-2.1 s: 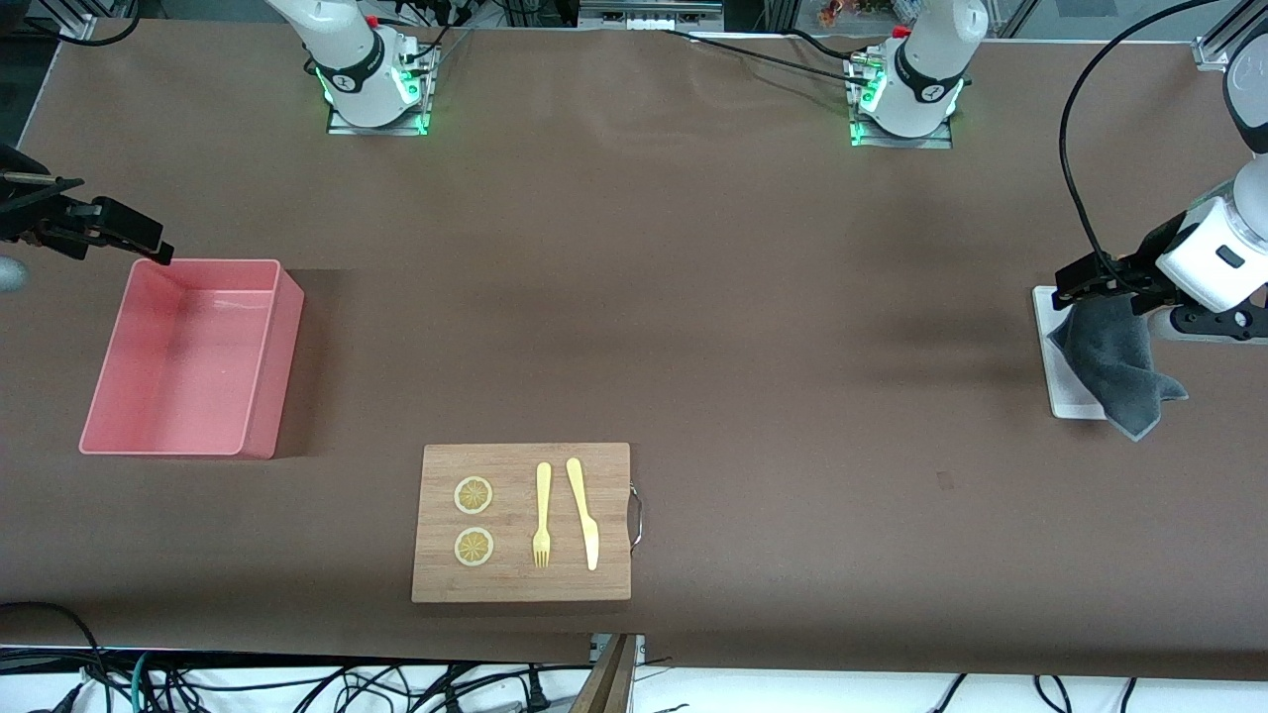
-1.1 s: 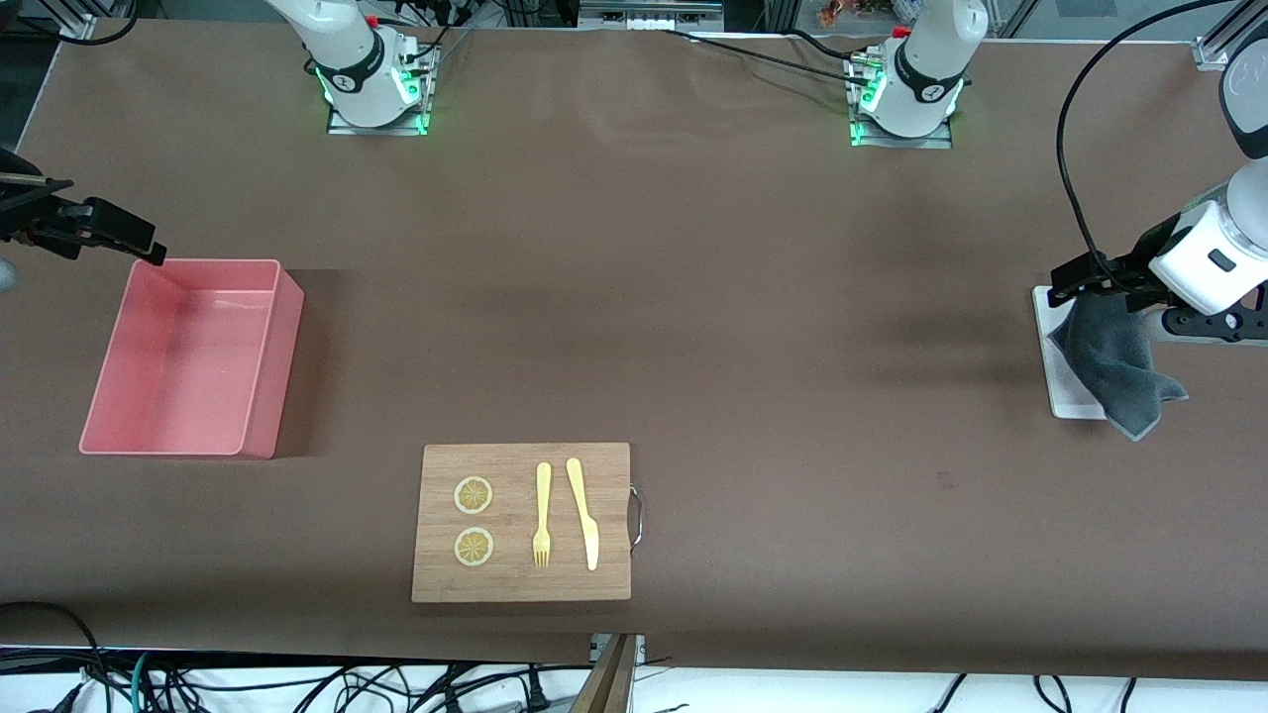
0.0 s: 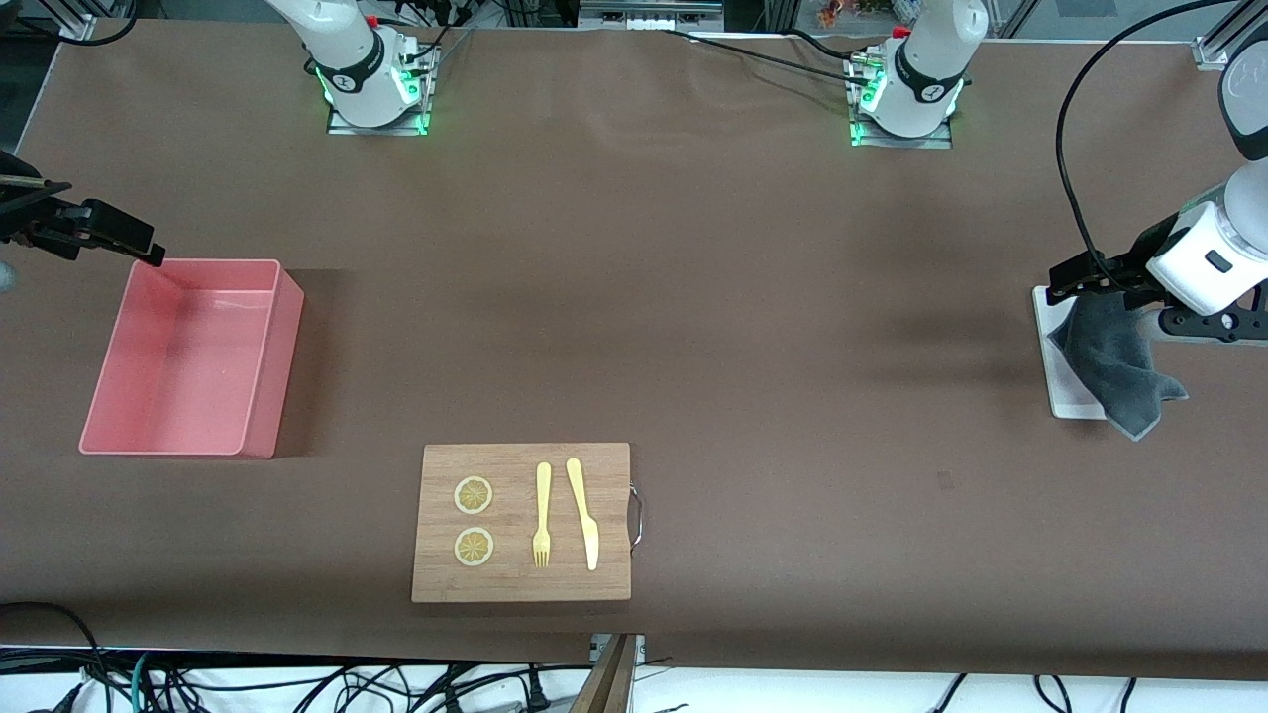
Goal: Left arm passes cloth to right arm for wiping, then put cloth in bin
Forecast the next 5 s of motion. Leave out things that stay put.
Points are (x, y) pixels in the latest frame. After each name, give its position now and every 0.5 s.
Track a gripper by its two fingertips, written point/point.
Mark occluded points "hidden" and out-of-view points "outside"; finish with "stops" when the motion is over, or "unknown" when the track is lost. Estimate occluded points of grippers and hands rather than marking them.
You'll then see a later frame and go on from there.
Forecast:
grey cloth: (1113, 358) (1113, 358) (1113, 358) (1113, 358) (1113, 358) (1113, 358) (1112, 358) (1112, 357) (1118, 358) (1028, 371) (886, 377)
robot's left gripper: (1051, 297)/(1123, 301) (1049, 293)/(1121, 297) (1074, 295)/(1145, 308) (1144, 353)/(1206, 381) (1124, 403)/(1179, 435) (1105, 402)/(1148, 436) (1108, 413)/(1132, 431) (1121, 429)/(1122, 430) (1134, 425)/(1135, 426) (1091, 387)/(1092, 388) (924, 355)/(926, 355)
robot's right gripper: (80, 253)/(158, 259) (80, 253)/(157, 259) (79, 253)/(157, 259) (84, 256)/(161, 262) (84, 257)/(161, 262) (76, 259)/(155, 264) (72, 258)/(152, 263) (71, 256)/(151, 261) (78, 261)/(157, 265) (167, 290)/(233, 308) (285, 323)/(324, 362)

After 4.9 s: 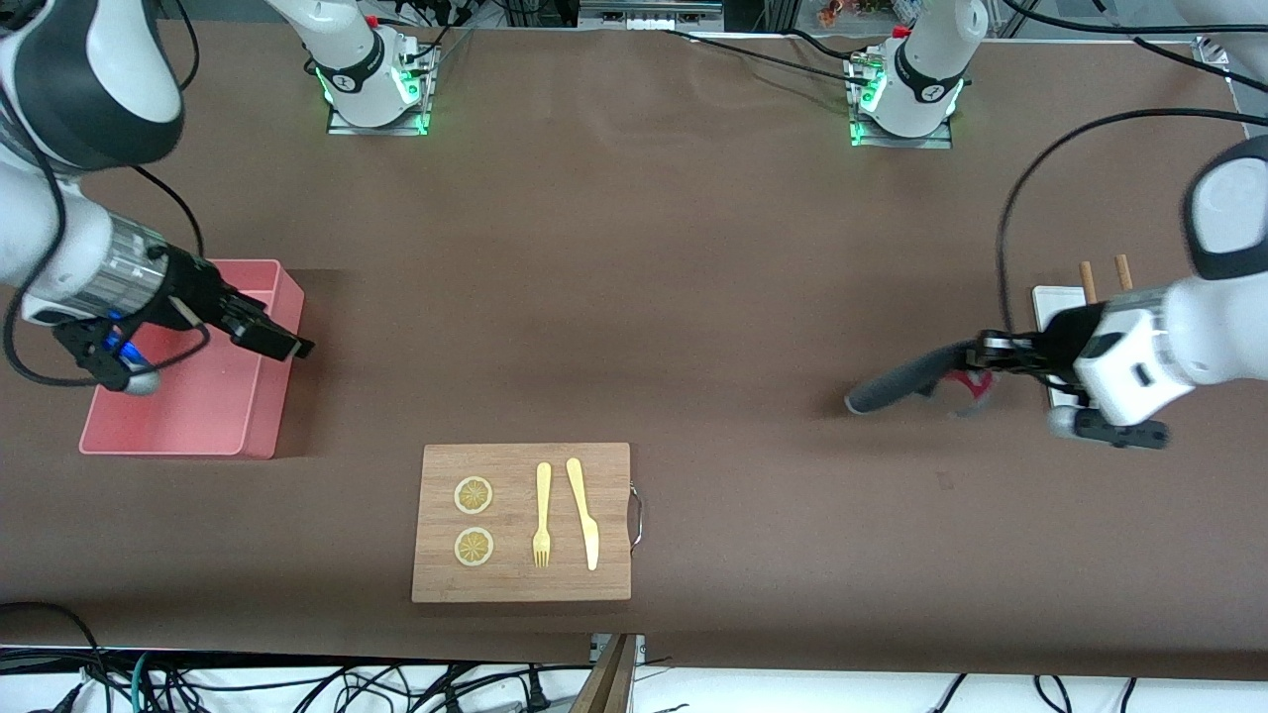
grey cloth: (919, 378) (761, 372) (611, 384) (578, 364) (562, 351) (567, 350) (574, 348) (583, 347) (589, 348) (590, 358) (609, 336)
robot's left gripper: (963, 362)/(964, 362) (786, 357)/(787, 357) (622, 362)/(624, 362) (564, 334)/(566, 334) (541, 312)/(542, 312) (543, 315)/(545, 315) (546, 318)/(548, 318) (548, 320)/(550, 321) (552, 324)/(554, 324) (548, 325)/(566, 326) (621, 322)/(679, 326)
robot's right gripper: (262, 313)/(306, 349) (393, 358)/(418, 409) (484, 387)/(498, 440) (529, 390)/(540, 442) (561, 380)/(574, 422) (573, 374)/(581, 393) (552, 352)/(579, 395) (560, 353)/(571, 366) (566, 359)/(566, 359) (567, 358)/(567, 358) (578, 327)/(578, 327)

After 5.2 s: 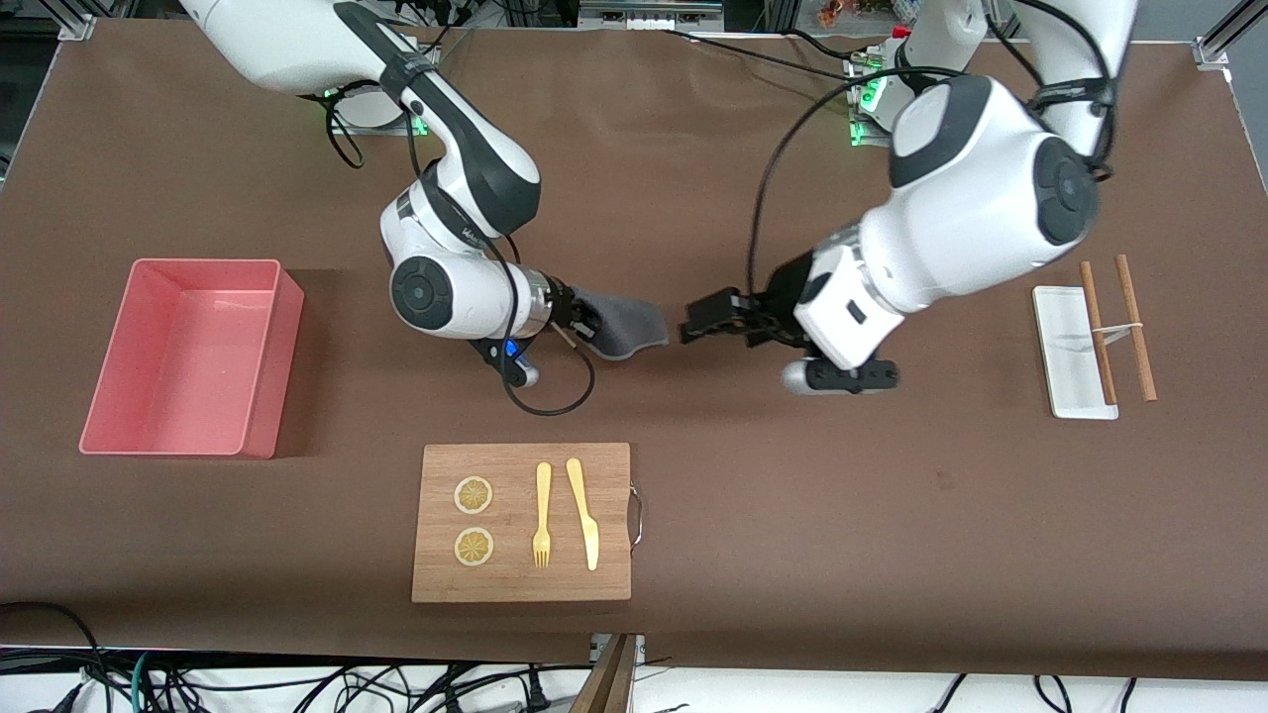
grey cloth: (618, 325) (591, 325) (506, 339) (417, 348) (400, 346) (462, 339) (506, 338) (507, 342) (442, 353) (347, 367) (188, 294)
robot's left gripper: (680, 333)/(741, 336) (869, 362)/(936, 365) (998, 377)/(1072, 378) (1050, 336)/(1128, 340) (1025, 294)/(1101, 300) stops
robot's right gripper: (590, 309)/(590, 309) (562, 315)/(562, 315) (459, 353)/(459, 353) (343, 362)/(343, 362) (364, 367)/(364, 367) (457, 370)/(457, 370) (541, 361)/(541, 361) (514, 374)/(514, 374) (412, 381)/(412, 381) (314, 370)/(314, 370) (146, 296)/(146, 296)

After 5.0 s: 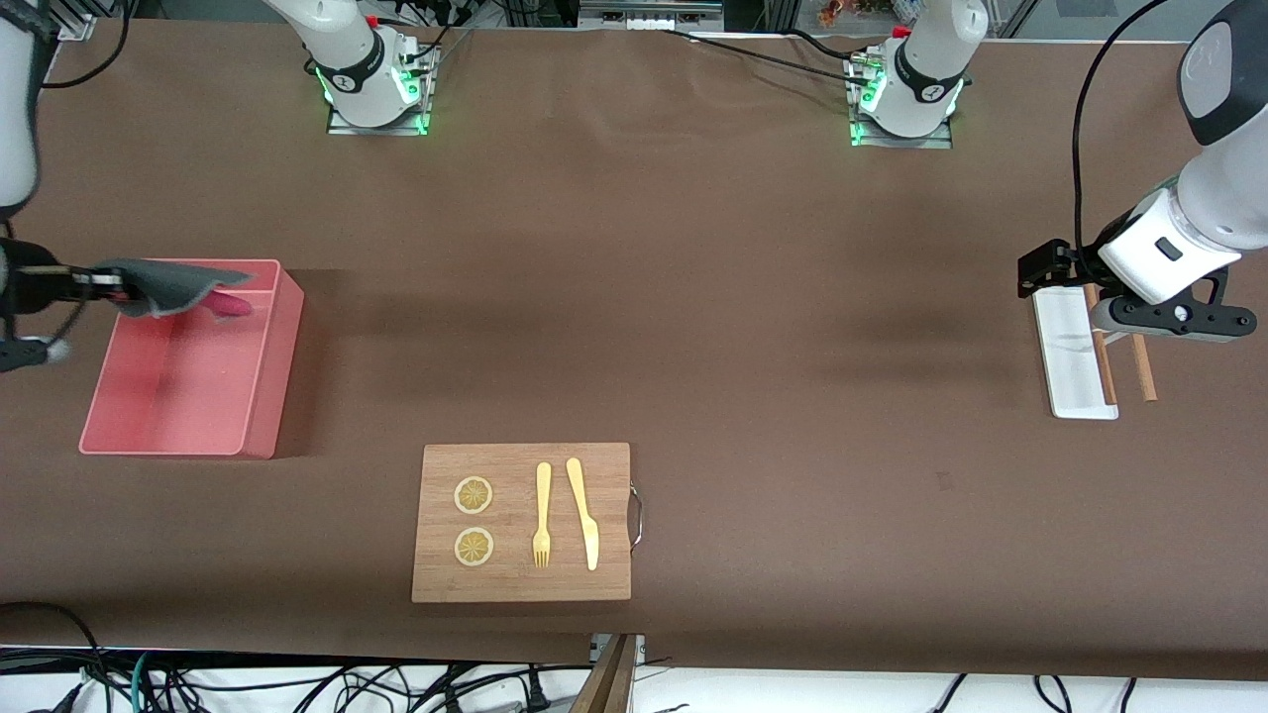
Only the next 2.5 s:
grey cloth: (174, 287) (184, 313) (194, 339) (220, 341) stops
robot's right gripper: (133, 293)/(133, 293) (113, 304)/(113, 304) (167, 344)/(167, 344) (126, 348)/(164, 346) (68, 292)/(141, 292) (61, 269)/(141, 267)

